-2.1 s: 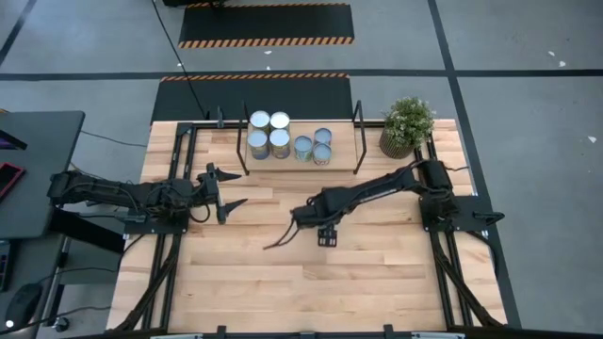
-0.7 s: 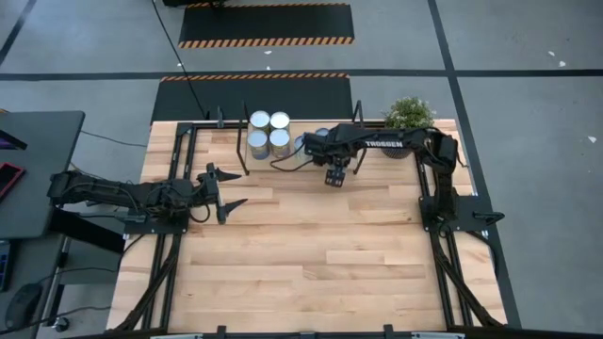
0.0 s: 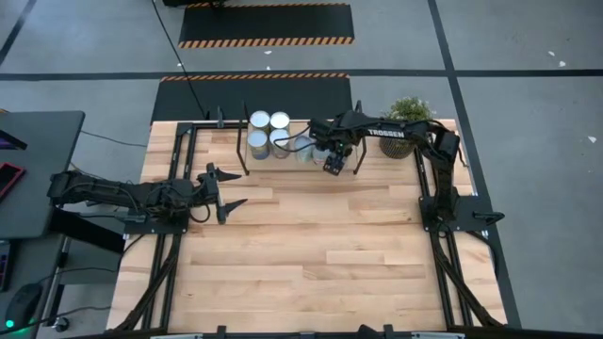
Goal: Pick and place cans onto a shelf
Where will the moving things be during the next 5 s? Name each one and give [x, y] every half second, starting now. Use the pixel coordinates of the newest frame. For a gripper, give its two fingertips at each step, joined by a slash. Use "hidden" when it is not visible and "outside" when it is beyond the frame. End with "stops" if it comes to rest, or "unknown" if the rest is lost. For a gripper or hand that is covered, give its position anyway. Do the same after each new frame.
robot's right gripper: [335, 165]/[343, 149] [337, 158]/[345, 143] [337, 158]/[345, 143] [336, 165]/[344, 150] [335, 165]/[344, 149] [335, 165]/[344, 148] [337, 164]/[340, 145] [335, 159]/[337, 141] [330, 158]/[332, 139] stops

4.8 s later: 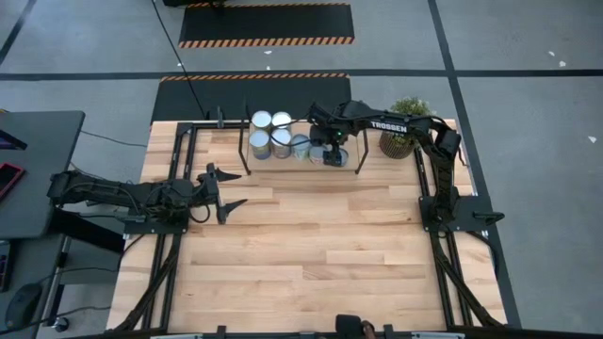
robot's right gripper: [327, 157]/[328, 139] [333, 158]/[334, 139] [332, 158]/[334, 138] [327, 165]/[330, 144] [321, 165]/[324, 145] [318, 160]/[322, 140] [318, 157]/[322, 137] [320, 162]/[323, 142] [336, 167]/[340, 147] [346, 166]/[348, 146] [345, 164]/[347, 145]

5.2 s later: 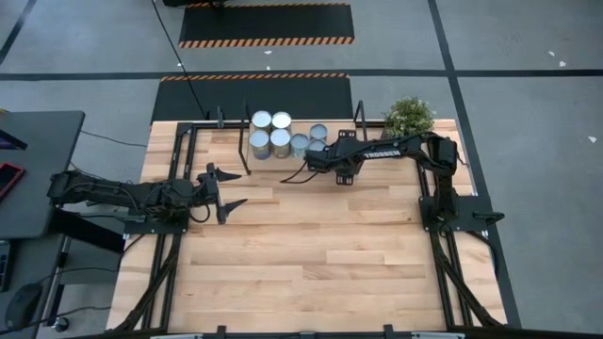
robot's left gripper: [242, 177]/[248, 199] [242, 177]/[248, 199] [242, 177]/[248, 199] [242, 177]/[247, 199] [243, 178]/[248, 201] [243, 175]/[248, 199] [244, 177]/[248, 201] [247, 190]/[244, 216] stops
robot's right gripper: [347, 163]/[349, 144] [344, 159]/[346, 139] [345, 163]/[347, 144] [327, 172]/[332, 152] [322, 195]/[329, 174] [327, 203]/[336, 183] [342, 192]/[349, 173] [358, 188]/[363, 168] [373, 181]/[377, 161] [380, 181]/[383, 162] [379, 183]/[382, 164]

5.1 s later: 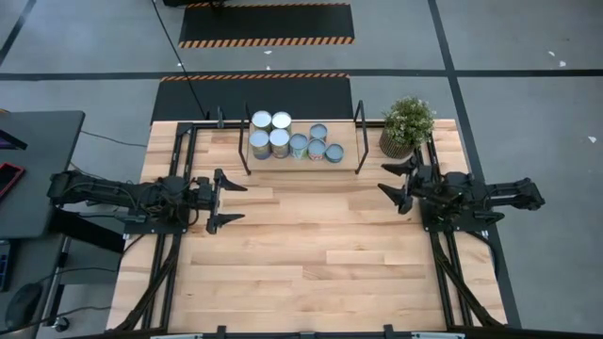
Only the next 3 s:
robot's left gripper: [247, 190]/[245, 215] [246, 182]/[245, 208] [229, 166]/[234, 191] [228, 174]/[230, 196] [235, 183]/[235, 198] stops

